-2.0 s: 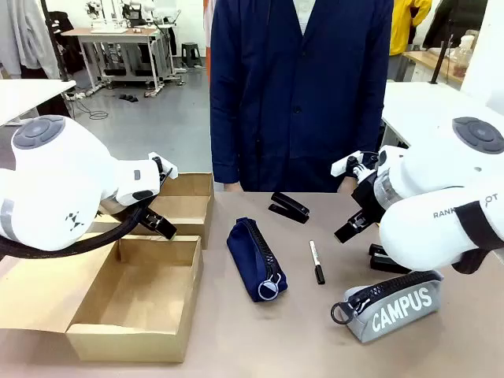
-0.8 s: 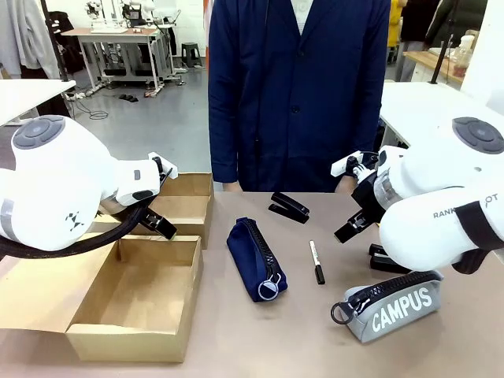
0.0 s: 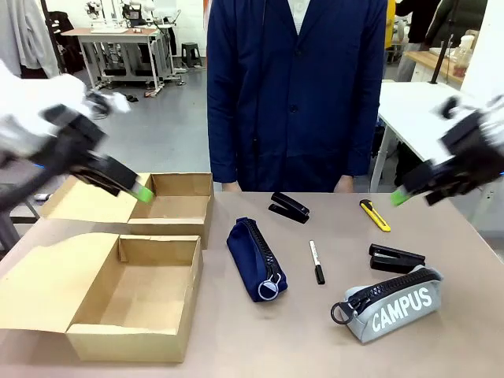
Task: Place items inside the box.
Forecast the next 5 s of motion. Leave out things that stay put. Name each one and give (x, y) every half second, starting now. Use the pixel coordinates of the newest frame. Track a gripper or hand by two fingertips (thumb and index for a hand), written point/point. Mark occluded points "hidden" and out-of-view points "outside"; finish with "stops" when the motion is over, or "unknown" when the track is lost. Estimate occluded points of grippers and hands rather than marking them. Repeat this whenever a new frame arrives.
black stapler: (397, 259) (397, 259) (397, 259) (397, 259) (397, 259) (393, 256) (359, 226) (279, 151) (205, 166) (166, 204) (166, 206)
hand on the left: (239, 198)/(233, 209) (240, 200)/(234, 211) (240, 200)/(234, 211) (240, 200)/(234, 211) (238, 198)/(232, 209) (236, 193)/(230, 204) (251, 179)/(246, 193) (282, 140)/(276, 167) (219, 161)/(202, 179) (179, 196)/(162, 202) (197, 174)/(176, 180)
hand on the right: (334, 195)/(338, 207) (334, 195)/(338, 207) (334, 195)/(338, 207) (336, 195)/(344, 208) (358, 213)/(377, 233) (354, 247)/(378, 270) (343, 219)/(362, 242) (298, 140)/(293, 165) (304, 162)/(303, 168) (335, 192)/(338, 203) (321, 194)/(326, 206)
robot's left gripper: (142, 196)/(117, 191) outside outside outside stops
robot's right gripper: (432, 202)/(399, 198) outside outside outside (502, 221)/(502, 201) outside outside outside (457, 235)/(468, 245) (424, 252)/(449, 281) (382, 263)/(415, 295)

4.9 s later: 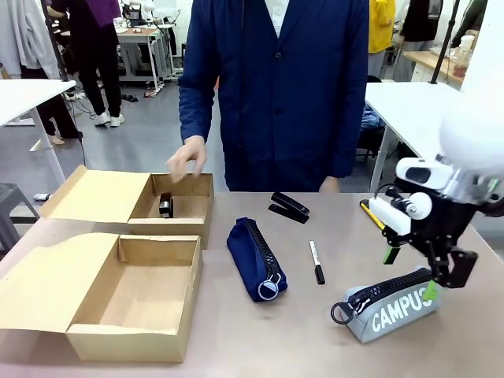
grey CAMPUS pencil case: (392, 304) (392, 304) (393, 304) (395, 306) (417, 293) (440, 280) (468, 266) (473, 261) (454, 247) (454, 234) (337, 219)
yellow utility knife: (375, 216) (375, 216) (375, 216) (375, 216) (375, 216) (375, 216) (375, 216) (372, 209) (345, 174) (284, 151) (202, 177)
hand on the left: (197, 174)/(176, 180) outside outside outside outside outside (239, 196)/(234, 207) (250, 189)/(245, 200) (278, 169)/(276, 178) (284, 149)/(296, 167) (200, 174)/(205, 188)
hand on the right: (320, 195)/(325, 206) (325, 194)/(329, 206) (328, 194)/(332, 206) (330, 195)/(334, 206) (344, 198)/(354, 208) (358, 202)/(374, 210) (366, 217)/(390, 222) (374, 213)/(386, 222) (353, 176)/(358, 187) (307, 147)/(308, 157) (309, 165)/(319, 168)
robot's right gripper: (387, 264)/(422, 297) (379, 269)/(404, 300) (378, 294)/(393, 312) (388, 296)/(397, 307) (399, 301)/(400, 303) (424, 289)/(425, 291) (467, 259)/(466, 258) (482, 256)/(479, 254) (452, 231)/(449, 229) (473, 225)/(471, 223) (328, 208)/(326, 205)

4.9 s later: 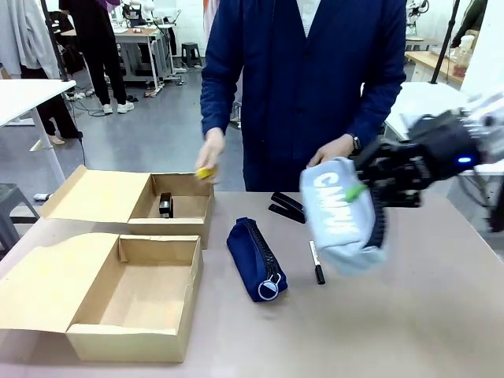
grey CAMPUS pencil case: (343, 215) (313, 234) (201, 237) (111, 246) (123, 272) (142, 277) (130, 283) (130, 293) (133, 291) stops
yellow utility knife: (206, 170) (183, 202) hidden hidden hidden hidden hidden hidden hidden hidden hidden
white marker with black cap: (317, 262) (317, 262) (317, 262) (317, 262) (317, 262) (317, 262) (317, 262) (317, 262) (317, 262) (321, 247) hidden
hand on the left: (202, 167)/(213, 182) (189, 201)/(173, 210) outside outside outside outside outside outside outside outside outside
hand on the right: (309, 165)/(319, 168) outside outside (326, 194)/(331, 205) (320, 193)/(325, 205) outside outside outside (310, 241)/(329, 247) (317, 243)/(326, 246) outside
robot's right gripper: (349, 203)/(347, 200) (311, 222)/(309, 219) (237, 209)/(234, 207) (116, 242)/(112, 240) (131, 253)/(127, 252) (153, 248)/(150, 247) (137, 258)/(133, 258) (137, 277)/(133, 277) (150, 279)/(117, 273) (153, 280)/(112, 272) (153, 279)/(109, 271)

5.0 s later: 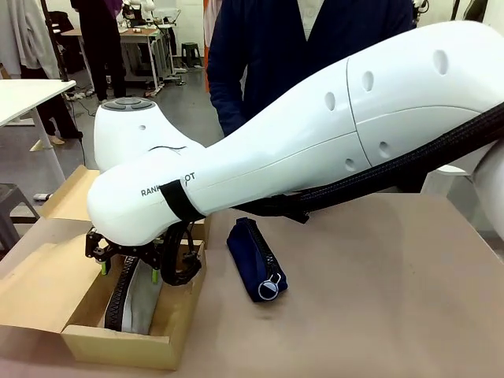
hand on the left: outside outside outside outside (243, 153)/(235, 154) outside outside outside outside outside (245, 183)/(240, 187)
hand on the right: outside (317, 171)/(319, 180) (319, 177)/(322, 187) (324, 186)/(328, 197) (329, 196)/(334, 207) (324, 195)/(328, 206) (321, 192)/(326, 204) (323, 193)/(327, 204) (324, 193)/(328, 205) (326, 194)/(331, 205) (331, 195)/(336, 206)
robot's right gripper: (153, 279)/(109, 271) (152, 293)/(95, 291) (247, 333)/(193, 317) (273, 326)/(228, 300) (273, 326)/(228, 300) (291, 319)/(255, 284) (348, 292)/(318, 255) (455, 245)/(457, 197) (467, 251)/(470, 205) stops

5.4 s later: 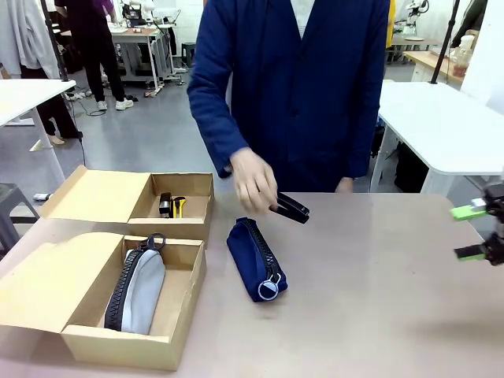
navy blue pencil case: (257, 260) (257, 261) (263, 247) (214, 161) (204, 181) (193, 201) stops
hand on the left: (275, 195)/(274, 209) (276, 258)/(280, 279) (274, 234)/(278, 255) (208, 150)/(210, 172) (199, 179)/(196, 192) (190, 208)/(181, 211) (204, 182)/(188, 188) (223, 189)/(217, 197) outside outside outside
hand on the right: (335, 195)/(339, 206) outside (339, 195)/(343, 206) (338, 197)/(342, 208) outside outside (329, 195)/(334, 206) (323, 195)/(328, 206) stops
robot's right gripper: (452, 253)/(447, 216) (359, 214)/(337, 201) (463, 213)/(448, 193) (433, 222)/(417, 205) (334, 208)/(311, 206) (334, 207)/(311, 206) (314, 196)/(294, 202) (300, 194)/(283, 204) (297, 204)/(286, 211) (294, 208)/(285, 214) (292, 209)/(286, 213)

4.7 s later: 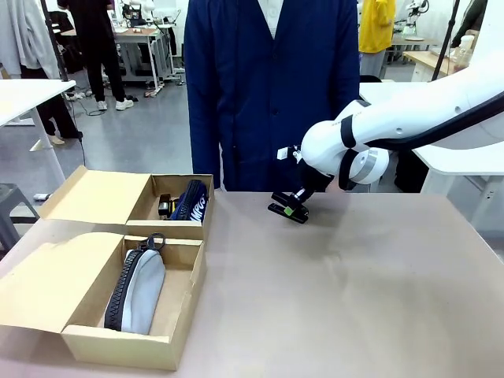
black stapler: (288, 208) (294, 205) (346, 233) (389, 258) (395, 260) (368, 256) (334, 251) (339, 245) (353, 238) (348, 242) (256, 258)
cardboard box with hinged lid: (133, 207) (133, 207) (133, 207) (133, 207) (132, 201) (147, 203) (166, 206) (170, 208) stops
hand on the left: outside (228, 199)/(221, 209) (228, 191)/(223, 200) (165, 157)/(153, 169) (131, 144)/(129, 163) (159, 153)/(156, 165) (200, 166)/(191, 167) (215, 176)/(205, 179) (222, 186)/(214, 193) (228, 195)/(222, 206) outside
hand on the right: (320, 195)/(325, 206) (324, 195)/(329, 206) (299, 179)/(303, 189) (167, 164)/(157, 181) (105, 180)/(96, 210) (135, 188)/(133, 214) (182, 193)/(186, 209) (227, 192)/(232, 203) (272, 189)/(276, 198) (314, 190)/(319, 198) outside
robot's right gripper: (292, 210)/(286, 214) (293, 207)/(287, 210) (339, 227)/(330, 225) (398, 268)/(389, 262) (398, 268)/(390, 263) (357, 261)/(347, 255) (321, 263)/(309, 256) (393, 222)/(382, 213) (407, 217)/(397, 208) (357, 249)/(344, 243) (221, 259)/(204, 252)

